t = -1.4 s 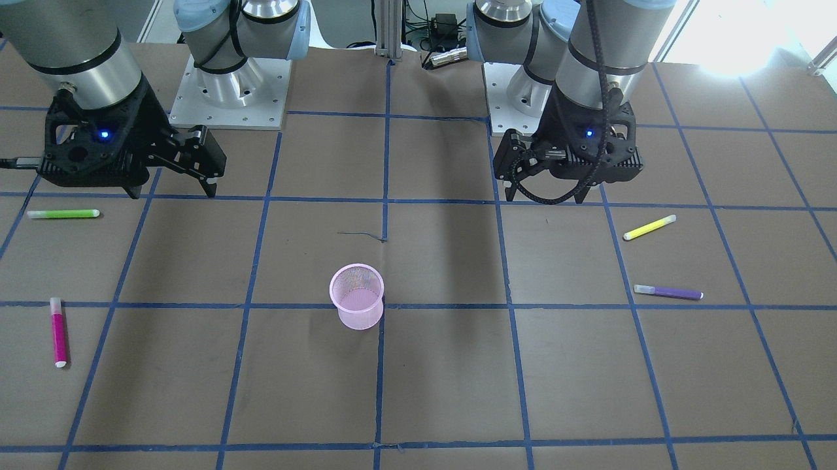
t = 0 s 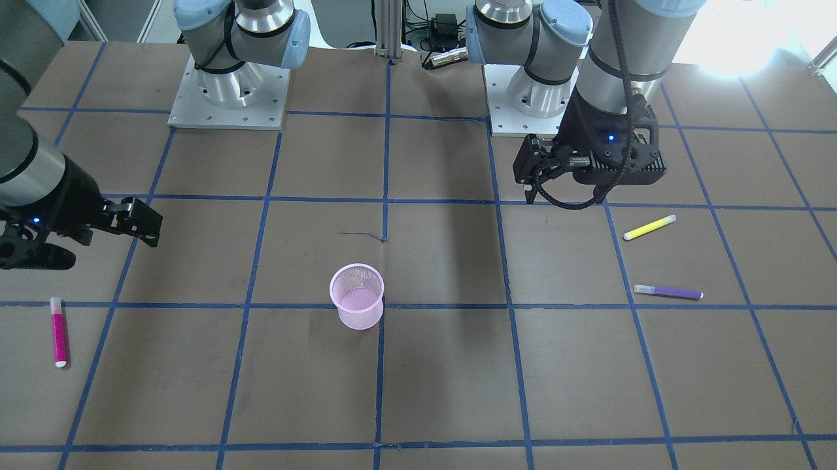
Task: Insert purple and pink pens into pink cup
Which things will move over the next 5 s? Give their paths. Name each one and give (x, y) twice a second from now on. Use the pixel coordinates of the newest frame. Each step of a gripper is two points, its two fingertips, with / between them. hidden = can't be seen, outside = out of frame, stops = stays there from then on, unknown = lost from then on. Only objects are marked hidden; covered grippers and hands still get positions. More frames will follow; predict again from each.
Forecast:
pink pen: (59, 333) (59, 333) (59, 333) (59, 333) (62, 331) (65, 330) (149, 335) (234, 339) (318, 343) (341, 305) (355, 277)
robot's left gripper: (591, 201)/(529, 201) (612, 215)/(551, 207) (684, 233)/(628, 210) (706, 262)/(665, 221) (708, 308)/(691, 261) (703, 331)/(697, 287) (700, 334)/(694, 291) (698, 332)/(692, 292) (693, 318)/(685, 278) (687, 311)/(681, 283) (689, 305)/(687, 296)
robot's right gripper: (152, 241)/(90, 240) (74, 291)/(8, 298) (59, 325)/outside (83, 335)/(30, 349) (86, 338)/(42, 350) (75, 343)/(58, 347) (56, 353)/(45, 356) (125, 377)/(112, 382) (319, 359)/(307, 364) (373, 319)/(361, 323) (361, 286)/(349, 289)

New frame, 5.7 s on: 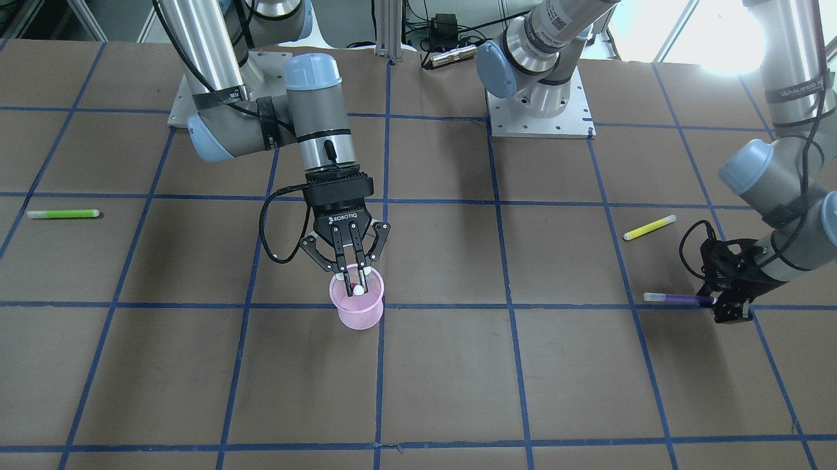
pink pen: (356, 281) (359, 285) (359, 292) (357, 298) stops
purple pen: (679, 299) (663, 288) (619, 280) (570, 272) (507, 266) (437, 262) (394, 256) (378, 255) (376, 261) (371, 273) (367, 284)
robot's left gripper: (698, 306)/(697, 299) (688, 293)/(685, 286) (639, 274)/(635, 266) (591, 261)/(586, 254) (533, 253)/(526, 247) (465, 250)/(459, 244) (420, 244)/(416, 238) (414, 247)/(413, 241) (402, 256)/(402, 250) (390, 271)/(391, 265) (388, 278)/(389, 263)
robot's right gripper: (363, 291)/(352, 294) (367, 296)/(357, 299) (369, 293)/(351, 298) (370, 291)/(313, 303) (299, 296)/(233, 304) (230, 270)/(158, 272) (212, 250)/(142, 251) (200, 247)/(133, 247) (183, 250)/(116, 248) (170, 250)/(104, 246) (170, 250)/(104, 246)

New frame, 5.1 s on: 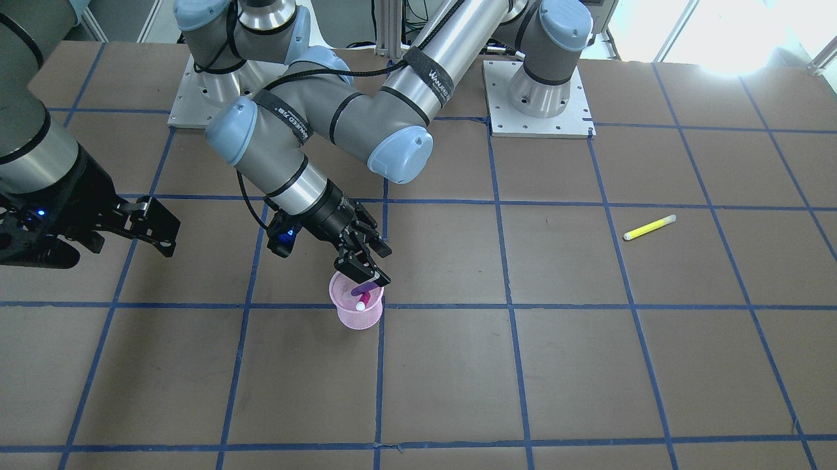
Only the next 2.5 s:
robot's left gripper: (387, 281)/(388, 257) (401, 275)/(396, 238) (494, 254)/(457, 219) (569, 225)/(509, 203) (593, 203)/(534, 200) (592, 191)/(533, 193)
robot's right gripper: (170, 250)/(104, 246) (170, 251)/(104, 247) (189, 235)/(120, 233) (242, 188)/(172, 188) (218, 179)/(148, 177) (200, 180)/(131, 177)

